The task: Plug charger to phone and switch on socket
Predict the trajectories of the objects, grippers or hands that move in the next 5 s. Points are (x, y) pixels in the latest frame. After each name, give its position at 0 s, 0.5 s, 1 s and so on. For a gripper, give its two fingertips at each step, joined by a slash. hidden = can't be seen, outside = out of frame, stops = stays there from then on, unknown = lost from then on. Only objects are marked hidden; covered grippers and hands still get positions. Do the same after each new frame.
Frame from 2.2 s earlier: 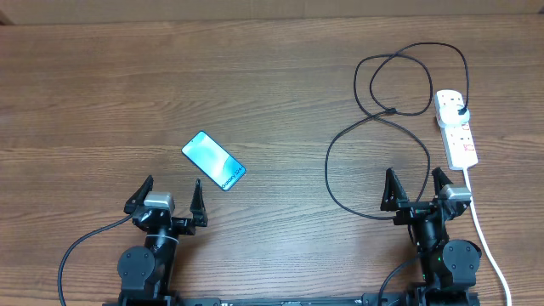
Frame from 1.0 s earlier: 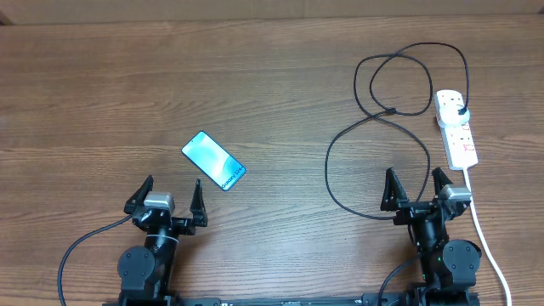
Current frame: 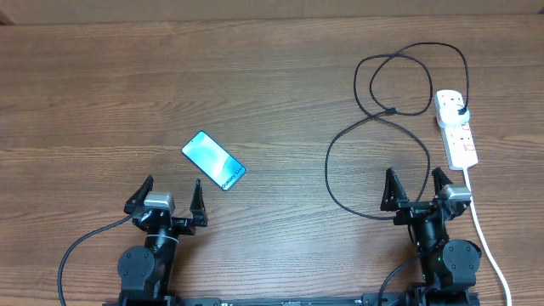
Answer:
robot's left gripper: (152, 178)/(198, 181) (152, 178)/(198, 181) (152, 178)/(198, 181) (152, 178)/(198, 181) (148, 173)/(193, 174) (123, 162)/(175, 164) (134, 112)/(184, 107) (184, 157)/(223, 145) (187, 176)/(225, 151) (193, 174)/(222, 144) (205, 176)/(232, 147)

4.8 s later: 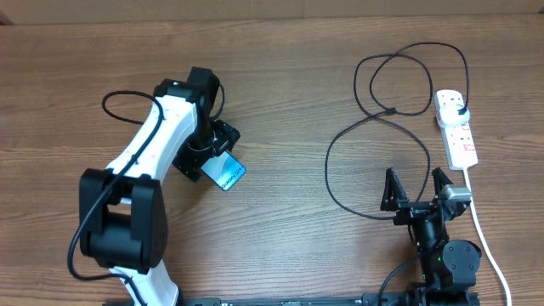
robot's left gripper: (201, 178)/(228, 149) (201, 172)/(227, 143) (197, 171)/(221, 141) (195, 169)/(220, 139) (196, 167)/(220, 137) (196, 166)/(221, 136) (199, 175)/(225, 148) (204, 175)/(229, 148) stops

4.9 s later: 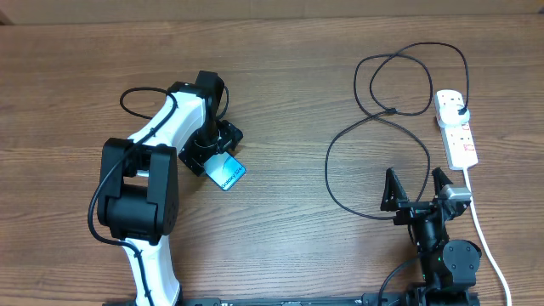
robot's left gripper: (203, 174)/(231, 149) (206, 170)/(228, 151) (205, 166)/(229, 151) (208, 163)/(242, 148) (208, 165)/(241, 148) (207, 167)/(238, 148) (204, 165)/(236, 147) (206, 168)/(237, 149) (206, 167)/(238, 150) (207, 167)/(237, 151) (209, 165)/(234, 152)

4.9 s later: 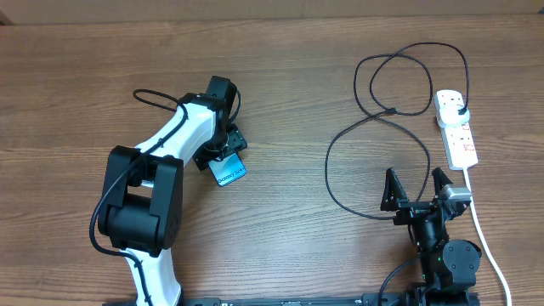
blue-screen smartphone: (220, 155) (220, 155) (224, 160) (225, 162) (234, 161) (251, 164) (269, 169) (276, 164) (282, 159) (287, 155) (287, 155)
robot's left gripper: (209, 165)/(235, 152) (210, 165)/(235, 152) (214, 169)/(239, 156) (212, 172)/(238, 159) (225, 170)/(251, 157) (245, 177)/(271, 162) (260, 180)/(284, 161) (262, 180)/(286, 161) (271, 175)/(291, 154) (280, 166)/(297, 143) (280, 166)/(297, 143)
robot's right gripper: (392, 170)/(435, 169) (392, 170)/(435, 169) (392, 170)/(435, 169) (392, 170)/(434, 169) (392, 170)/(435, 169) (392, 170)/(435, 169) (392, 170)/(435, 169) (392, 170)/(434, 169) (383, 172)/(412, 171) (359, 194)/(360, 194) (356, 200)/(363, 200)

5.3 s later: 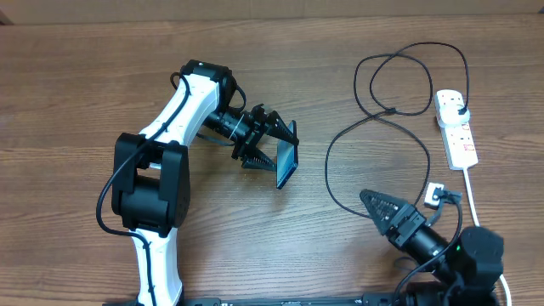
blue-screen smartphone: (287, 155) (287, 155) (287, 155) (287, 155) (287, 155) (287, 154) (287, 154) (287, 153) (286, 154) (295, 156) (341, 154)
robot's left gripper: (280, 166)/(297, 143) (280, 166)/(297, 142) (280, 166)/(297, 142) (281, 165)/(298, 142) (281, 165)/(298, 142) (281, 165)/(298, 142) (281, 165)/(298, 142) (280, 165)/(297, 142) (280, 165)/(297, 142) (278, 168)/(301, 137) (245, 155)/(260, 119)
robot's right gripper: (363, 194)/(372, 203) (338, 168)/(363, 180) (285, 172)/(325, 176) (270, 166)/(310, 170) (272, 162)/(298, 166) (271, 157)/(293, 161) (278, 157)/(289, 159) (284, 159)/(289, 160) (286, 161)/(288, 161) (285, 162)/(287, 162) (333, 159)/(333, 159)

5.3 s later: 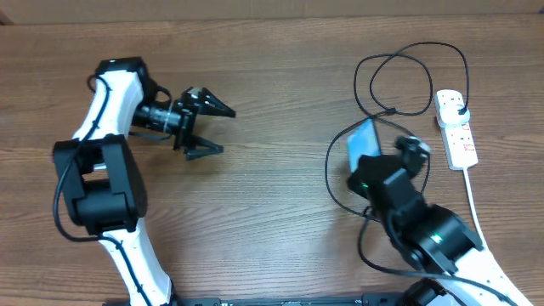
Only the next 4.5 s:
blue-screen smartphone: (366, 153) (384, 159) (349, 145) (297, 149) (294, 156) (269, 167) (252, 180) (246, 188) (244, 186) (243, 182)
robot's left gripper: (225, 148)/(235, 113) (185, 155)/(214, 138) (150, 243)/(197, 236) (175, 247)/(181, 209) (230, 226)/(221, 184) (241, 200)/(232, 159) (245, 198)/(238, 162) (244, 187)/(239, 160) (243, 180)/(241, 170) (242, 176)/(242, 175)
robot's right gripper: (365, 161)/(365, 161) (384, 166)/(384, 166) (348, 149)/(348, 149) (301, 159)/(301, 159) (302, 154)/(302, 154) (269, 172)/(269, 172) (254, 180)/(254, 181) (251, 193)/(251, 194) (249, 188)/(250, 189) (255, 181)/(265, 199)

